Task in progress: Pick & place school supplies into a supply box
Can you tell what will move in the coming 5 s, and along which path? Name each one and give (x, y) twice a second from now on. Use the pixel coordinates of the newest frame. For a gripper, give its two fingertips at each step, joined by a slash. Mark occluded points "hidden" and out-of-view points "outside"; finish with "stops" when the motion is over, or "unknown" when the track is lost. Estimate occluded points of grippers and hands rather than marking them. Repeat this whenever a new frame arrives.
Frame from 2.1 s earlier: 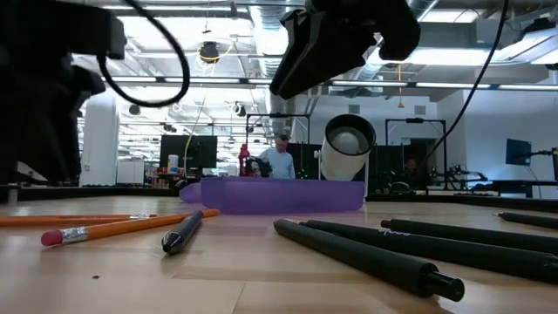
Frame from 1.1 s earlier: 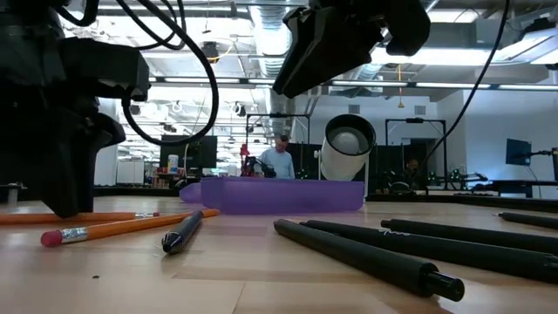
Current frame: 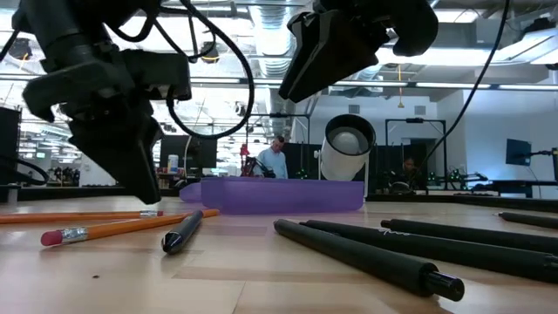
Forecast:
orange pencil: (65, 217) (65, 217) (63, 217) (60, 216) (56, 214) (90, 203) (151, 185) (211, 168) (226, 176) (240, 183) (246, 187)
robot's left gripper: (159, 200)/(155, 201) (157, 232)/(151, 237) (140, 223)/(132, 227) (130, 226)/(125, 229) (127, 227)/(126, 228) (138, 190)/(138, 190) (197, 151)/(197, 151) (288, 122)/(288, 122) (302, 120)/(302, 120) (255, 146)/(255, 146) (249, 162)/(247, 164)
robot's right gripper: (293, 100)/(283, 97) (296, 102)/(286, 99) (296, 103)/(286, 100) (296, 103)/(287, 100) (296, 103)/(287, 100) (298, 105)/(289, 102) (329, 110)/(318, 107) (353, 135)/(340, 131) (374, 165)/(360, 158) (373, 165)/(361, 157) (365, 160)/(354, 153)

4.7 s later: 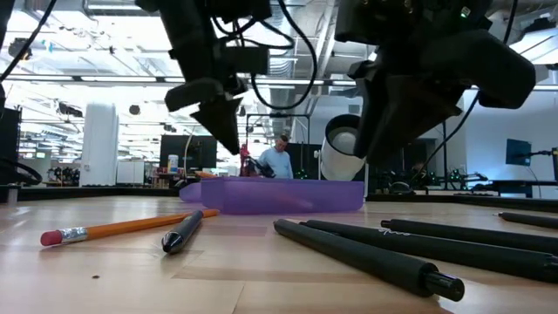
orange pencil: (246, 186) (246, 187) (246, 186) (246, 186) (263, 175) (284, 162) hidden hidden hidden hidden hidden
robot's left gripper: (238, 152)/(238, 152) (250, 166)/(246, 170) (242, 186)/(236, 191) (238, 187)/(237, 188) (247, 180)/(247, 181) (277, 164)/(278, 164) (273, 165)/(274, 165) (260, 167)/(263, 170) (218, 131)/(219, 133) (178, 134)/(177, 135) (164, 182)/(161, 185)
robot's right gripper: (369, 163)/(358, 156) (371, 172)/(360, 164) (364, 173)/(354, 165) (365, 172)/(354, 164) (365, 172)/(354, 164) (364, 172)/(354, 165) (365, 172)/(354, 165) (366, 173)/(356, 165) (359, 172)/(350, 164) (357, 170)/(347, 162) (353, 166)/(343, 159)

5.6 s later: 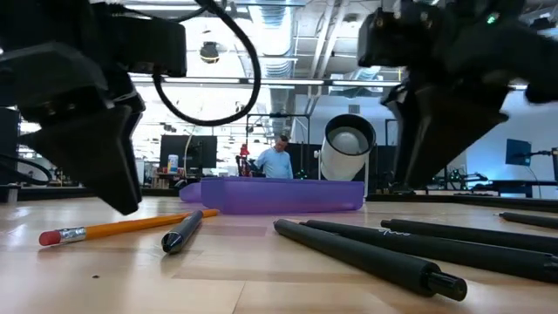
black pen: (482, 237) (482, 237) (490, 237) (502, 234) (517, 230) (524, 226) (519, 224) (508, 221) (477, 214) (436, 189) (373, 159)
black pen: (551, 222) (551, 222) (551, 222) (551, 222) (551, 222) (548, 222) (541, 221) (535, 220) stops
robot's left gripper: (140, 202)/(135, 211) (132, 208)/(126, 218) (137, 192)/(131, 203) (145, 186)/(140, 196) (152, 173)/(148, 184) (158, 144)/(157, 153) (163, 138)/(163, 147) (167, 133)/(167, 142) stops
robot's right gripper: (414, 186)/(401, 181) (437, 168)/(423, 171) (441, 226)/(433, 221) (473, 238)/(465, 230) (496, 246)/(487, 235) (491, 247)/(482, 236) (477, 243)/(473, 239) (458, 239)/(455, 236) (417, 213)/(416, 211) (396, 188)/(395, 187) (339, 154)/(339, 153)

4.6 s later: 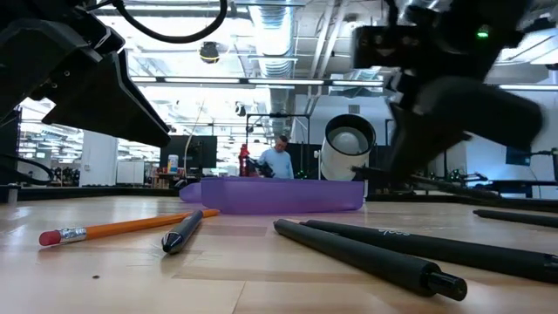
orange pencil: (132, 226) (132, 226) (132, 226) (132, 226) (132, 226) (132, 226) (131, 226) (128, 225) (125, 224) (100, 220) (75, 217)
black pen: (427, 183) (359, 153) (324, 149) (296, 147) hidden hidden hidden hidden hidden hidden hidden
robot's left gripper: (167, 132)/(167, 141) (167, 132)/(167, 141) (165, 133)/(165, 142) (164, 134)/(164, 143) (164, 133)/(164, 143) (153, 149)/(150, 160) (175, 158)/(170, 169) (203, 181)/(182, 195) (184, 200)/(170, 210) (134, 222)/(118, 234) (123, 174)/(117, 182)
robot's right gripper: (384, 180)/(383, 179) (328, 151)/(328, 149) (281, 141)/(281, 139) (273, 141)/(274, 139) (273, 145)/(275, 141) (324, 105)/(322, 101) (402, 69)/(394, 66) (448, 56)/(435, 54) stops

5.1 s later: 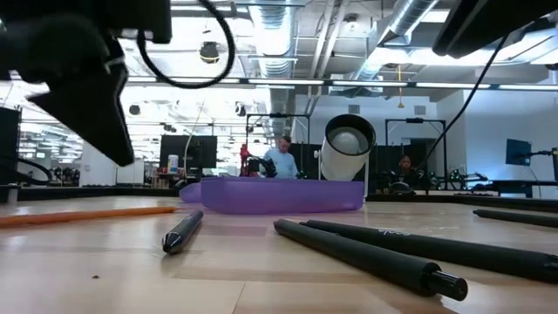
orange pencil: (71, 217) (83, 218) (81, 218) (80, 218) (84, 218) (110, 220) (112, 218) (106, 216) (90, 218) stops
black pen: (182, 232) (182, 232) (182, 232) (182, 232) (182, 233) (181, 237) (199, 246) stops
robot's left gripper: (129, 159)/(127, 165) (118, 194)/(117, 201) (86, 212)/(82, 220) (27, 224)/(15, 231) outside outside outside outside outside outside outside
robot's right gripper: (451, 57)/(438, 55) (464, 106)/(452, 99) (465, 108)/(453, 102) (465, 107)/(453, 101) (463, 106)/(452, 100) (460, 104)/(450, 98) (463, 120)/(452, 113) (463, 120)/(452, 113) (448, 123)/(440, 116) stops

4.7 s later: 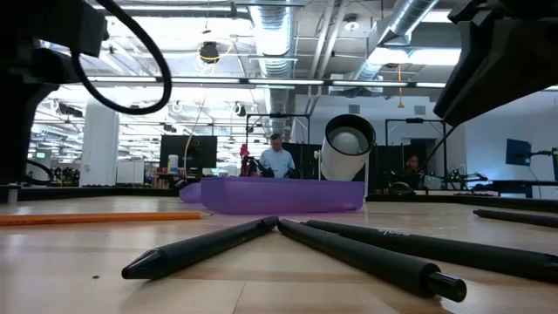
orange pencil: (87, 218) (87, 218) (87, 218) (87, 218) (87, 218) (87, 218) (87, 218) (89, 220) (90, 221) (100, 211) (141, 173)
robot's left gripper: (10, 175)/outside outside outside outside outside outside outside outside outside outside (28, 186)/(28, 186)

